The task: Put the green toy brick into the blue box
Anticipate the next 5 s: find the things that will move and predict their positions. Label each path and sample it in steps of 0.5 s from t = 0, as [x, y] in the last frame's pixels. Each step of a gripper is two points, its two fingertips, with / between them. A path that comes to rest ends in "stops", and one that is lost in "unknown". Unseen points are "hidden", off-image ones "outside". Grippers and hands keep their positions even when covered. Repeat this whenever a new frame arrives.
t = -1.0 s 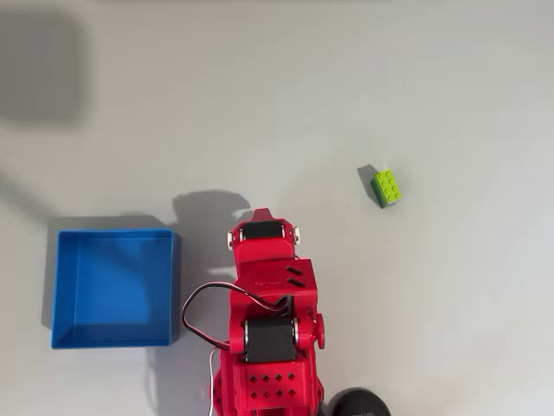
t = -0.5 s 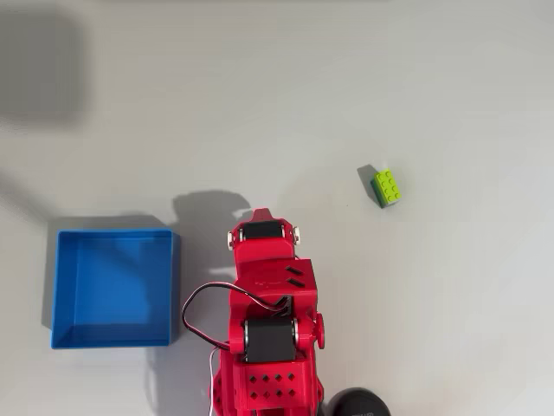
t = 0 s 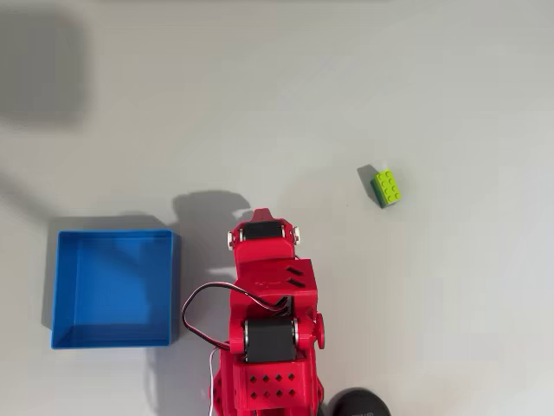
red robot gripper: [261, 210]/[261, 213] [261, 207]/[261, 211] [286, 185]/[284, 197] [348, 145]/[338, 180] [368, 160]/[356, 190] [388, 175]/[374, 200] [389, 176]/[377, 196] [353, 174]/[347, 191] [255, 196]/[256, 212] [171, 236]/[176, 252] [139, 247]/[145, 263]

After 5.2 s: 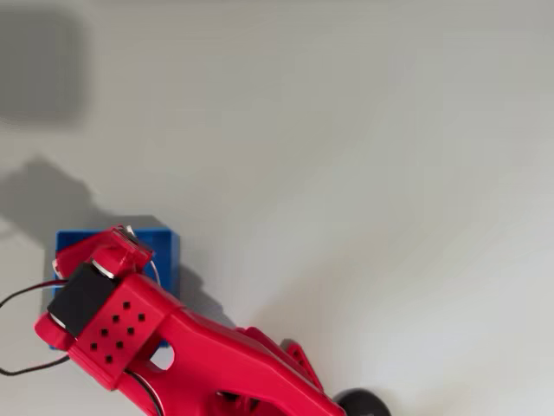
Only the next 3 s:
red robot gripper: [126, 251]/[132, 268] [126, 249]/[138, 279] [172, 232]/[180, 253] [218, 215]/[222, 228] [264, 198]/[264, 202] [265, 205]/[265, 208] [265, 206]/[265, 210]

